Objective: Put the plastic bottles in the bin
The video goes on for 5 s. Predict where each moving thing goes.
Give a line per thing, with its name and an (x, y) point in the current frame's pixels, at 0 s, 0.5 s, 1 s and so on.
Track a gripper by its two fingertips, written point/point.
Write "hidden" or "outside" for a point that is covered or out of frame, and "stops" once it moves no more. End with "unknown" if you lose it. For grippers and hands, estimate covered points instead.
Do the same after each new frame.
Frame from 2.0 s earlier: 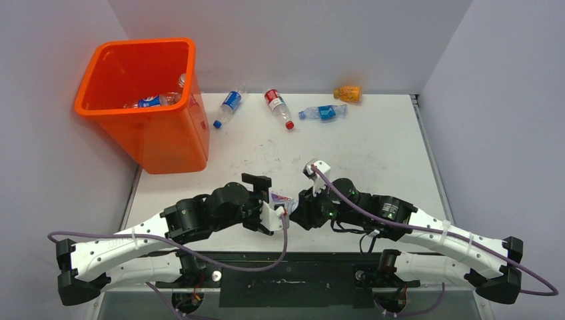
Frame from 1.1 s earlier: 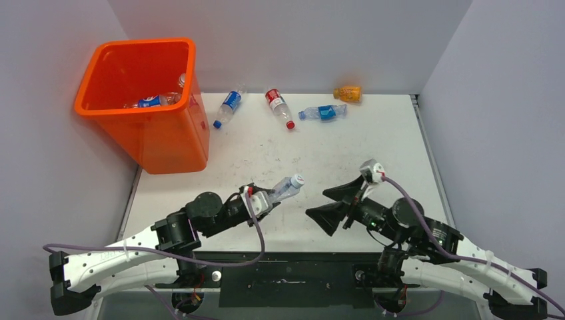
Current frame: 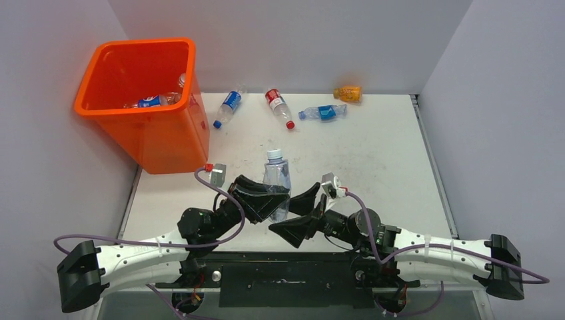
clear bottle with white cap: (277, 186) (278, 185) (275, 191) (267, 182) (243, 159) (156, 85) hidden hidden (135, 100) stops
robot's left gripper: (288, 189)/(288, 193) (275, 180)/(275, 200) (261, 150)/(271, 164) (274, 164)/(277, 167) (236, 126)/(244, 129) (124, 53)/(136, 47) (115, 39)/(126, 31) (113, 41)/(149, 19) (216, 103)/(248, 113) (225, 171)/(250, 184) (217, 169)/(244, 179)
robot's right gripper: (270, 225)/(276, 204) (271, 217)/(274, 208) (273, 221)/(278, 210) (276, 222)/(281, 212) (282, 223)/(297, 199) (296, 212)/(314, 196) (291, 214)/(310, 200) (293, 207)/(315, 195) (305, 162)/(330, 162) (324, 139)/(346, 147) (305, 127)/(324, 135)

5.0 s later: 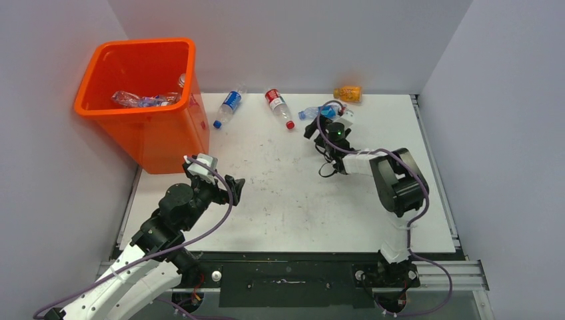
bottle with red label and cap: (279, 108) (279, 108) (280, 107) (273, 112) (270, 138) (268, 167) (259, 182) (260, 188) (267, 184) (265, 178) (262, 183)
robot's left gripper: (217, 170)/(244, 179) (217, 170)/(244, 179) (217, 169)/(244, 178) (211, 168)/(239, 176) (215, 162)/(242, 181) (235, 156)/(249, 188) (267, 170)/(267, 201) (270, 179)/(272, 194) (274, 172)/(281, 184) (273, 168)/(276, 178) (256, 159)/(266, 180)
robot's right gripper: (307, 128)/(326, 136) (284, 126)/(303, 129) (284, 124)/(295, 125) (286, 134)/(293, 134) (276, 163)/(284, 160) (296, 190)/(304, 185) (287, 201)/(295, 194) (280, 205)/(300, 183) (298, 199)/(313, 175) (267, 217)/(278, 189) (257, 223)/(263, 206)

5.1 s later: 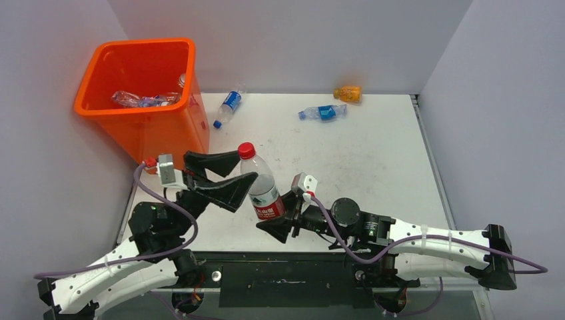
bottle with red label and cap: (261, 184) (260, 187) (260, 188) hidden hidden (168, 86) stops
crumpled bottle with light blue label: (324, 112) (324, 112) (324, 112) (324, 112) (324, 112) (324, 112) (324, 112) (324, 113) (323, 116) (320, 116) (292, 123)
robot's left gripper: (246, 151)/(258, 171) (252, 143)/(267, 157) (251, 144)/(258, 149) (144, 60)/(158, 58) (117, 26)/(134, 19) (170, 49)/(212, 44) (227, 136)/(256, 148) (226, 157)/(252, 168) (227, 160)/(253, 170) (223, 161)/(248, 171) (245, 180)/(259, 204)
robot's right gripper: (257, 222)/(264, 206) (258, 223)/(266, 206) (257, 228)/(272, 200) (274, 210)/(295, 191) (285, 207)/(308, 191) (310, 157)/(333, 161) (334, 125)/(346, 142) (323, 111)/(331, 130) (325, 118)/(326, 122) (326, 124)/(327, 126) (298, 141)/(299, 140)

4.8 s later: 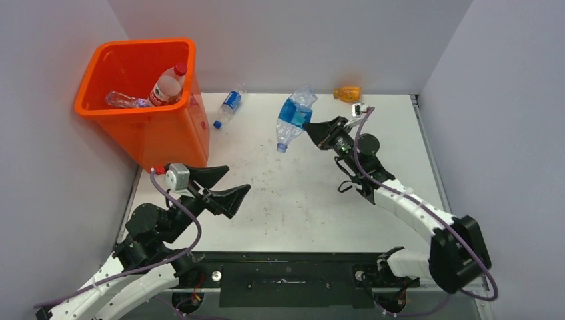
crumpled bottle with light blue label: (295, 117) (287, 137) (279, 156) (231, 134) (124, 55) (76, 21) hidden hidden hidden hidden hidden
robot's left gripper: (229, 167)/(250, 184) (261, 195)/(268, 220) (274, 189)/(281, 212) (271, 191)/(273, 196) (135, 93)/(147, 90) (122, 72)/(133, 68) (115, 72)/(150, 57) (162, 63)/(201, 67) (154, 87)/(174, 87) (146, 86)/(158, 84) (136, 58)/(149, 54)
robot's right gripper: (306, 124)/(307, 124) (296, 167)/(297, 165) (291, 175)/(291, 173) (283, 183)/(291, 163) (295, 168)/(311, 154) (292, 169)/(310, 155) (291, 168)/(310, 154) (291, 169)/(309, 157) (292, 167)/(311, 156) stops

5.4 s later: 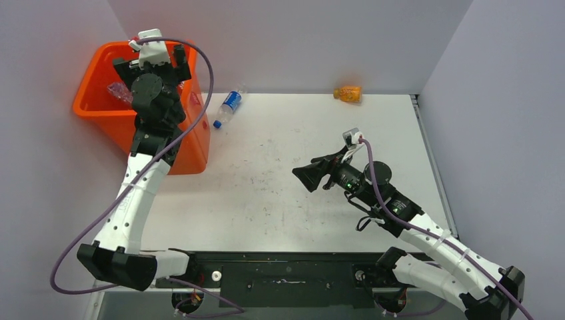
small orange bottle: (348, 94) (348, 94) (348, 94) (347, 93) (347, 91) (345, 90) (341, 99) (320, 119) (291, 142) (277, 149) (248, 131)
robot's left gripper: (132, 60)/(170, 52) (214, 96)/(248, 106) (253, 159)/(276, 173) (251, 160)/(274, 172) (253, 162)/(277, 174) (256, 164)/(279, 176) (254, 163)/(277, 176) (242, 159)/(264, 171) (257, 172)/(274, 190) (273, 174)/(285, 195) (281, 180)/(285, 188)
robot's right gripper: (294, 168)/(312, 159) (305, 145)/(324, 150) (354, 102)/(364, 119) (349, 92)/(354, 109) (352, 82)/(353, 99) (350, 86)/(351, 95) (351, 97)/(351, 103) (327, 110)/(330, 115) (294, 138)/(295, 135) (288, 156)/(288, 150) (285, 165)/(285, 153)

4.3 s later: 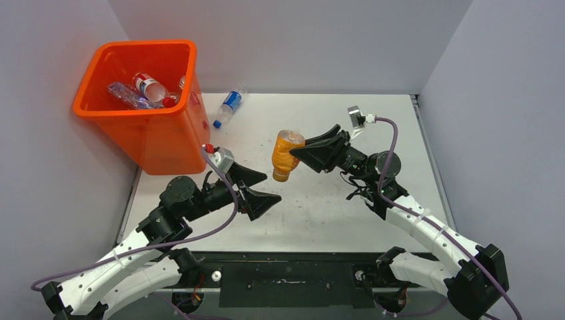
small orange bottle: (287, 155) (257, 137) (228, 120) (125, 55) hidden hidden (146, 97) (142, 101) (134, 102) stops
robot's left gripper: (267, 176)/(281, 196) (281, 181)/(285, 188) (255, 153)/(263, 160) (133, 78)/(149, 75) (115, 65)/(149, 51) (135, 109)/(171, 104) (195, 114)/(227, 117) (242, 85)/(268, 94) (228, 99)/(249, 109) (218, 103)/(238, 112) (225, 108)/(239, 113)
robot's right gripper: (292, 150)/(292, 144) (285, 162)/(285, 157) (293, 157)/(301, 143) (312, 151)/(329, 143) (298, 149)/(316, 145) (258, 143)/(277, 146) (252, 139)/(268, 146) (302, 160)/(319, 167) (307, 184)/(325, 185) (307, 187)/(325, 188) (306, 189)/(325, 190)

